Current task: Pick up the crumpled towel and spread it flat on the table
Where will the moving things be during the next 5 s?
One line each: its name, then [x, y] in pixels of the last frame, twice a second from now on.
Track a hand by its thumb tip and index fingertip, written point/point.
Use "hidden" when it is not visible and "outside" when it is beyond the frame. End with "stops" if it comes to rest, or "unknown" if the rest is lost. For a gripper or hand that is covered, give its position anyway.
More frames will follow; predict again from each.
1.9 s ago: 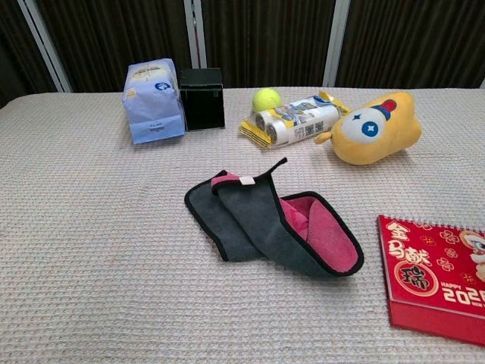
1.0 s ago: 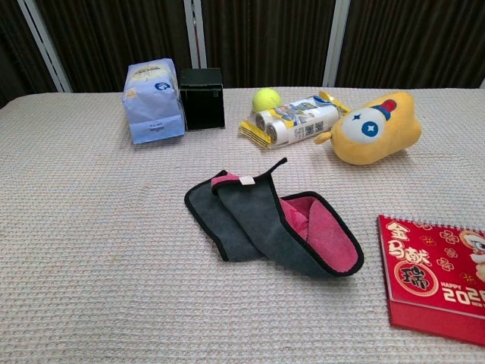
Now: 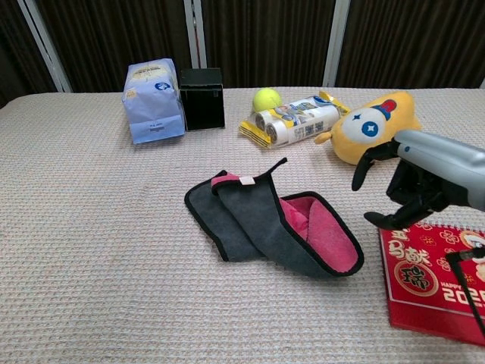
grey and pink towel: [273, 224] [273, 224] [273, 224] [273, 224] [272, 226] [273, 224] [284, 206] [318, 155] [300, 123] [287, 94] [280, 93]
right robot hand: [365, 215]/[355, 190] [346, 225]/[334, 191] [330, 230]/[322, 193] [321, 231]/[315, 197] [316, 228]/[320, 212] [319, 220]/[325, 209] [327, 182]/[335, 174] [335, 86]/[345, 77] [320, 39]/[330, 29] outside outside

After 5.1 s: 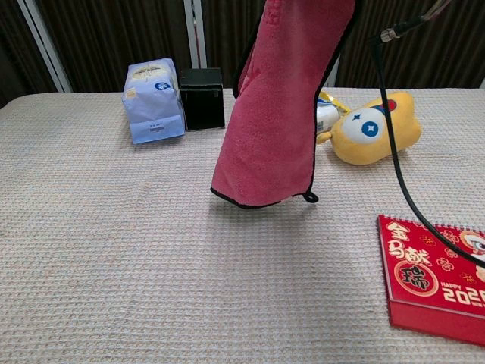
grey and pink towel: [279, 93] [273, 96] [264, 97] [214, 96] [220, 85] [218, 87] [221, 86] [225, 87] [221, 93] [226, 94] [233, 96]
left robot hand: outside [22, 93]/[36, 19] [97, 77]/[112, 12] [119, 83]/[135, 22] [152, 109]/[166, 54] [182, 102]/[192, 47] [189, 96]/[199, 47] [192, 88]/[200, 45] [196, 89]/[201, 63] [196, 84]/[198, 66] [182, 59]/[179, 40]

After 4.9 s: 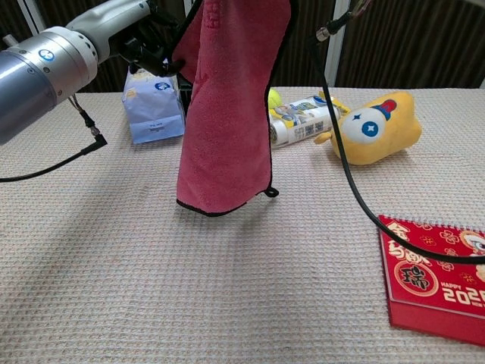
grey and pink towel: [230, 95] [242, 102] [246, 95] [253, 89] [263, 91] [272, 95] [284, 90] [289, 85] [296, 121] [299, 127] [300, 150]
left robot hand: [184, 63]/[181, 44] [175, 43]/[171, 24] [177, 20]/[174, 9] [178, 4]/[176, 0] [179, 0]/[177, 0] [178, 9]/[174, 0] [201, 15]/[195, 0] [231, 8]/[225, 0] [210, 74]/[206, 56] [202, 93]/[199, 73] [186, 126]/[183, 109]
right robot hand: outside outside outside outside outside outside outside outside [346, 36]/[356, 27] [356, 54]/[366, 45] [378, 95]/[387, 87]

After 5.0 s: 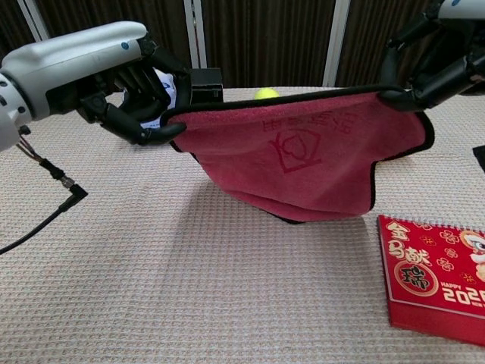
grey and pink towel: [300, 150] [314, 187] [322, 215] [317, 229] [300, 246] [285, 262] [276, 285] stops
left robot hand: [186, 126]/[183, 109] [189, 172]/[188, 155] [208, 225]/[206, 209] [200, 243]/[199, 226] [180, 273]/[180, 255] [160, 303]/[159, 289] [135, 345]/[189, 275] [133, 325]/[200, 236] [136, 291]/[193, 201] [152, 236]/[198, 174] [186, 202]/[232, 170]
right robot hand: [378, 95]/[387, 87] [393, 140]/[401, 135] [406, 178]/[413, 173] [415, 218]/[421, 212] [427, 257]/[429, 249] [445, 289]/[424, 275] [470, 329]/[404, 238] [468, 295]/[413, 204] [479, 246]/[456, 160] outside outside

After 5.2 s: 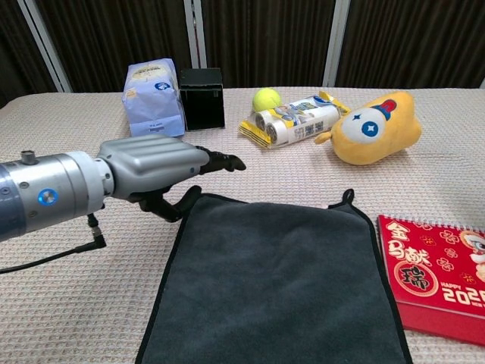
left robot hand: [199, 188]/[246, 168] [237, 197]/[277, 154] [197, 203]/[242, 180] [193, 223]/[235, 203] [178, 215]/[217, 195] [174, 214]/[211, 180] [117, 187]/[148, 104] [49, 186]/[68, 98] [26, 190]/[43, 99] [22, 192]/[41, 98] [20, 188]/[39, 97]
right robot hand: outside outside [483, 209]/[471, 131] [483, 207]/[477, 130] [483, 211]/[474, 134] [483, 213]/[471, 137] [472, 208]/[443, 134] [430, 187]/[399, 121] [404, 179]/[367, 139] [390, 185]/[345, 174] [376, 213]/[336, 203]

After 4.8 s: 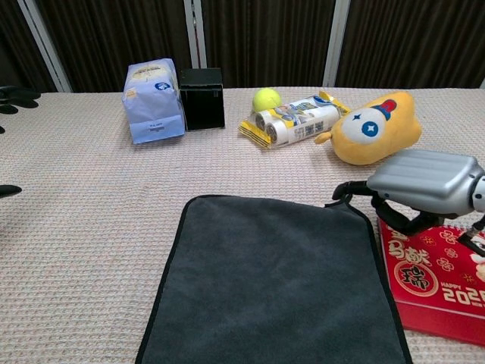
grey and pink towel: [275, 285] [275, 285] [275, 284] [275, 284] [275, 284] [275, 284] [275, 284] [275, 284] [275, 284] [276, 283] [284, 281]
right robot hand: [377, 209]/[334, 199] [374, 219]/[339, 209] [380, 209]/[351, 203] [380, 208]/[351, 203] [368, 219]/[339, 214] [372, 207]/[348, 204] [380, 196]/[357, 196] [378, 189]/[356, 187] [367, 202]/[345, 200] [362, 206]/[343, 205] [370, 199]/[352, 198]

